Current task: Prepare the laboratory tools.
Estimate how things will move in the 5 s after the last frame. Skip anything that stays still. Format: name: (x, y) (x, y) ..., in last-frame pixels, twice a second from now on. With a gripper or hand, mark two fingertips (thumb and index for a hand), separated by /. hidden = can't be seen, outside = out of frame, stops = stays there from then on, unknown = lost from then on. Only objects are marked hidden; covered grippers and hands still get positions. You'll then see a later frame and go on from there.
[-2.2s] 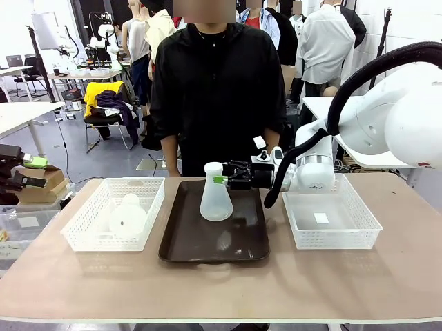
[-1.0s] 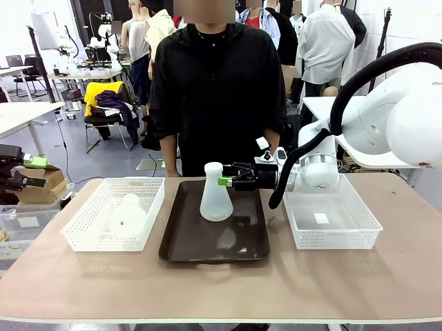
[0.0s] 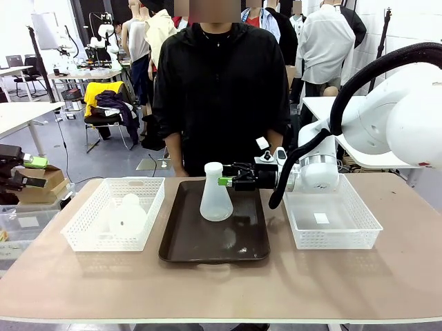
hand on the left: (189, 177)/(183, 185) (191, 158)/(188, 164) (185, 157)/(172, 165) (177, 159)/(157, 168) (172, 158)/(153, 169) (171, 158)/(151, 170) (170, 158)/(150, 171) stops
robot's left gripper: (46, 165)/(46, 183) (46, 165)/(46, 183) (46, 165)/(46, 183) (46, 165)/(46, 183) (46, 165)/(46, 183) (55, 154)/(53, 172) (110, 135)/(89, 150) (115, 173)/(83, 179) (129, 186)/(98, 193) (137, 199)/(108, 204) (143, 196)/(116, 202)
robot's right gripper: (218, 169)/(217, 180) (218, 169)/(217, 180) (221, 169)/(221, 180) (272, 147)/(271, 161) (302, 143)/(299, 157) stops

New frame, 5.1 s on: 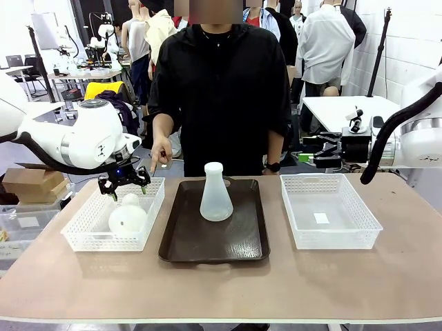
hand on the left: (170, 159)/(152, 174) (169, 159)/(152, 174) (168, 159)/(152, 174) (168, 159)/(152, 174) (168, 159)/(152, 174) (168, 159)/(152, 174) (168, 159)/(152, 174) (168, 159)/(152, 173) (168, 158)/(152, 173) (183, 156)/(173, 168) (201, 157)/(195, 172)
robot's left gripper: (144, 194)/(117, 200) (143, 197)/(116, 203) (142, 199)/(115, 205) (140, 200)/(113, 206) (143, 201)/(116, 209) (143, 202)/(118, 210) (138, 207)/(123, 211) stops

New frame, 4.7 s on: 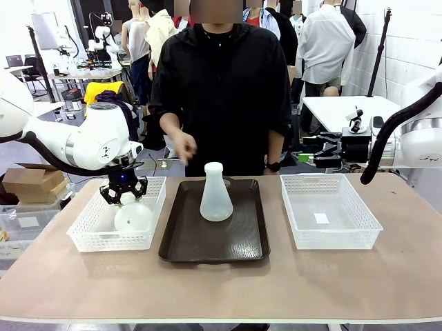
translucent plastic conical flask: (133, 214) (133, 214) (133, 214) (132, 213) (131, 202) (131, 173) (134, 164) (110, 170) (125, 175) (150, 186) (183, 198)
hand on the left: (193, 154)/(187, 165) (207, 159)/(201, 176) (209, 158)/(202, 175) (205, 155)/(199, 172) (202, 154)/(196, 170) (202, 153)/(197, 170) stops
hand on the right: (262, 179)/(265, 188) (273, 178)/(276, 187) (275, 177)/(279, 186) (272, 177)/(276, 186) (264, 177)/(269, 186) stops
robot's left gripper: (138, 206)/(123, 210) (138, 206)/(123, 210) (138, 206)/(123, 210) (138, 206)/(123, 210) (137, 191)/(122, 195) (147, 150)/(132, 154) (170, 129)/(160, 130) (135, 156)/(138, 154) (149, 156)/(150, 154) (163, 164)/(173, 158) (197, 180)/(204, 169)

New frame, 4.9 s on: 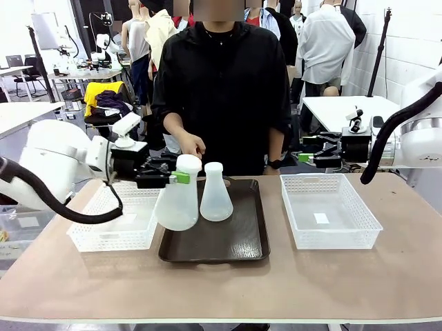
translucent plastic conical flask: (180, 196) (197, 208) (205, 220) (211, 206) (214, 209) (212, 219) (211, 221) stops
robot's left gripper: (191, 178)/(198, 167) (206, 188)/(214, 177) (216, 209)/(222, 195) (223, 186)/(225, 174) (225, 196)/(226, 185) (225, 203)/(226, 191) (226, 206)/(227, 195) (224, 209)/(225, 195) (217, 212)/(219, 192) (211, 213)/(215, 193) (212, 214)/(215, 194)

